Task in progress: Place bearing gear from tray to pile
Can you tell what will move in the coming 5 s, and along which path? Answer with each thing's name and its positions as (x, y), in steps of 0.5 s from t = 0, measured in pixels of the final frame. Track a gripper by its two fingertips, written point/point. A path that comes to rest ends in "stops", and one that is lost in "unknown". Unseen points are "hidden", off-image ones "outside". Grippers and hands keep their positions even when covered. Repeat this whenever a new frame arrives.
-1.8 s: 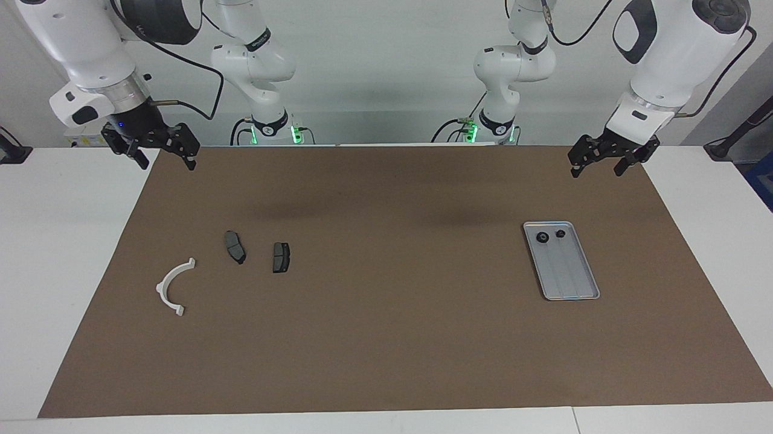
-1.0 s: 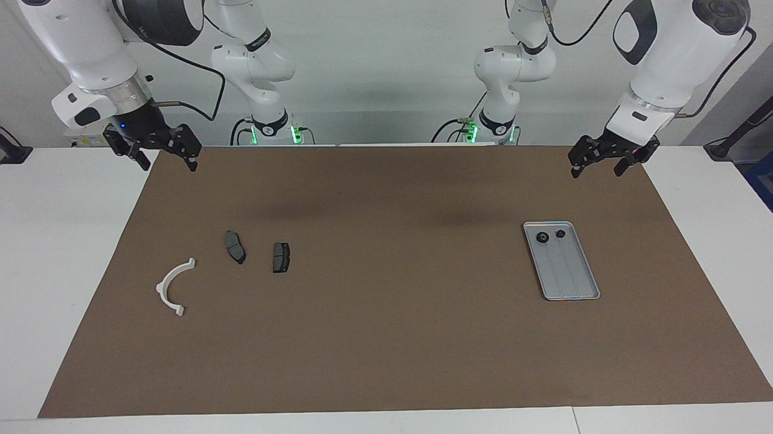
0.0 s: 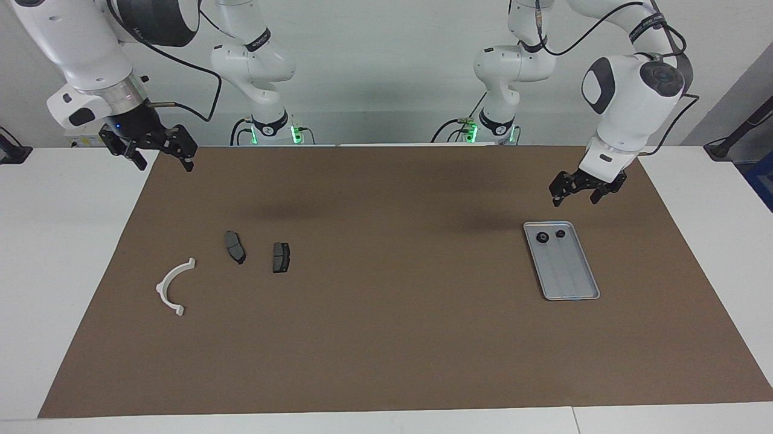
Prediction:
larger black bearing gear: (542, 237) (542, 237) (542, 237) (542, 237) (542, 237) (542, 237) (542, 237) (542, 237) (542, 238) (538, 240) (506, 245)
robot's left gripper: (557, 207)/(591, 203) (549, 224)/(574, 219) (543, 237)/(565, 232) (542, 240)/(560, 236) (539, 240)/(558, 236) (538, 239)/(556, 236) (537, 239)/(555, 235) (535, 239)/(553, 235) (538, 239)/(549, 237) (541, 242)/(551, 240) (501, 247)/(512, 243)

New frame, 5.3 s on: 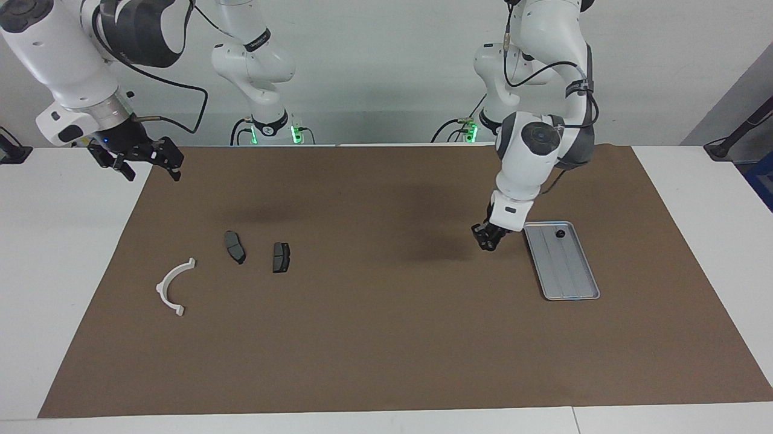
larger black bearing gear: (486, 246) (399, 255) (379, 258) stops
robot's left gripper: (459, 246)/(470, 242) (393, 257)/(404, 252) (370, 261)/(380, 256) (369, 262)/(379, 256) (364, 263)/(384, 252) (379, 260)/(406, 243) (434, 243)/(464, 230) (497, 224)/(528, 217) (541, 228)/(569, 228) (551, 230)/(575, 230) (555, 230)/(576, 229)
robot's right gripper: (132, 179)/(174, 179) (135, 189)/(178, 188) (138, 189)/(180, 187) (138, 189)/(181, 186) (140, 195)/(182, 193) (153, 219)/(194, 217) (205, 250)/(247, 250) (295, 251)/(334, 255) (353, 237)/(390, 238) (354, 242)/(389, 239) (349, 234)/(382, 231)

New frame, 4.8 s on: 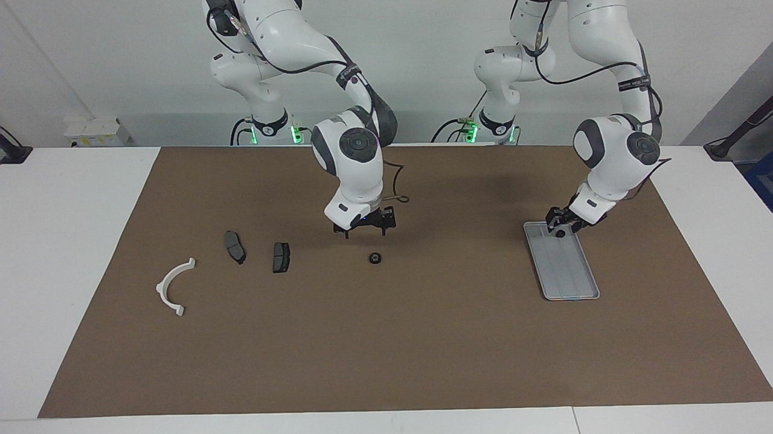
larger black bearing gear: (374, 258) (374, 258) (374, 258) (374, 258) (374, 258) (374, 258) (374, 257) (313, 274) (236, 286) (215, 294) (215, 295)
smaller black bearing gear: (560, 234) (560, 234) (560, 234) (560, 234) (560, 234) (560, 234) (560, 234) (560, 234) (560, 234) (558, 236) (524, 243)
robot's left gripper: (553, 231)/(575, 230) (554, 229)/(575, 228) (554, 230)/(572, 229) (554, 231)/(572, 230) (554, 232)/(570, 231) (553, 232)/(568, 230) (553, 232)/(568, 230) (553, 233)/(568, 231) (556, 233)/(565, 232) (558, 235)/(565, 234) (526, 242)/(533, 240)
robot's right gripper: (348, 235)/(381, 232) (354, 239)/(387, 235) (356, 252)/(389, 249) (360, 257)/(392, 253) (362, 260)/(393, 256) (368, 261)/(387, 259) (370, 260)/(382, 259) (311, 277)/(325, 276) (211, 291)/(227, 287) (201, 301)/(216, 297) (211, 297)/(224, 293)

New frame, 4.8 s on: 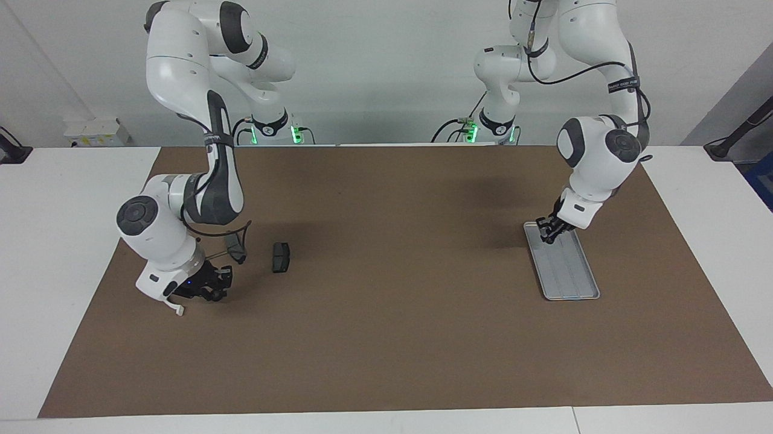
smaller black bearing gear: (547, 240) (480, 249) (424, 258) (408, 263) stops
robot's left gripper: (546, 240)/(553, 238) (488, 245)/(495, 243) (416, 261)/(423, 258) (401, 263)/(408, 259) (401, 265)/(408, 262) (400, 266)/(408, 263) (398, 269)/(423, 256) (462, 247)/(490, 230) (533, 203)/(564, 189) (563, 175)/(595, 164) (563, 170)/(594, 159)
robot's right gripper: (209, 298)/(223, 294) (210, 295)/(224, 292) (200, 297)/(227, 289) (188, 295)/(223, 285) (206, 280)/(242, 271) (206, 280)/(243, 271) (207, 280)/(244, 272) (263, 270)/(298, 267) (354, 252)/(386, 253) (390, 261)/(421, 259) (391, 265)/(421, 263)

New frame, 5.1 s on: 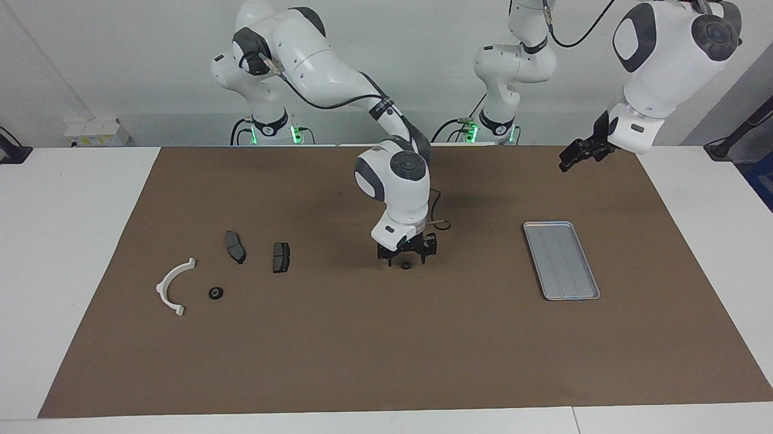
smaller black bearing gear: (406, 265) (406, 265) (402, 266) (359, 280) (251, 297) (245, 298) (246, 289) stops
robot's left gripper: (566, 168)/(597, 158) (570, 169)/(602, 160) (574, 173)/(607, 165) (573, 178)/(606, 171) (568, 176)/(602, 170) (573, 172)/(609, 166) stops
robot's right gripper: (391, 265)/(422, 263) (389, 267)/(418, 264) (402, 266)/(410, 265) (356, 280)/(365, 279) (245, 297)/(255, 294) (240, 300)/(249, 297) (243, 291)/(252, 287) (241, 285)/(249, 281) (241, 286)/(251, 283) (227, 288)/(261, 277) (206, 273)/(246, 264)

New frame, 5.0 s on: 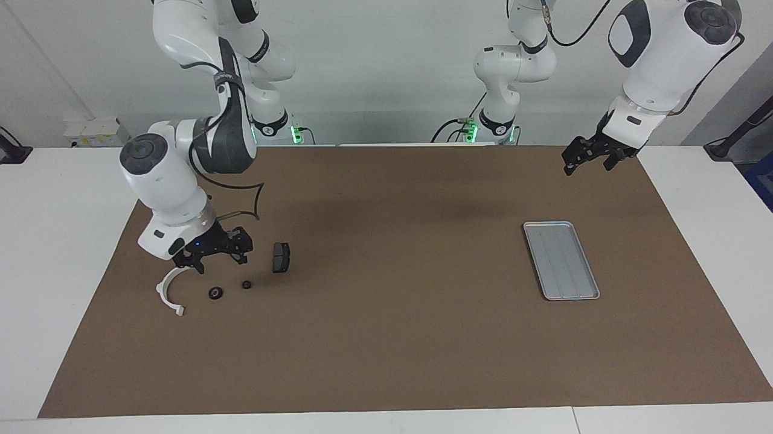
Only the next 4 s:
robot's right gripper: (204, 271)/(244, 261) (174, 200)/(220, 192) (164, 173)/(210, 166) (158, 166)/(204, 162) (157, 162)/(202, 158) stops

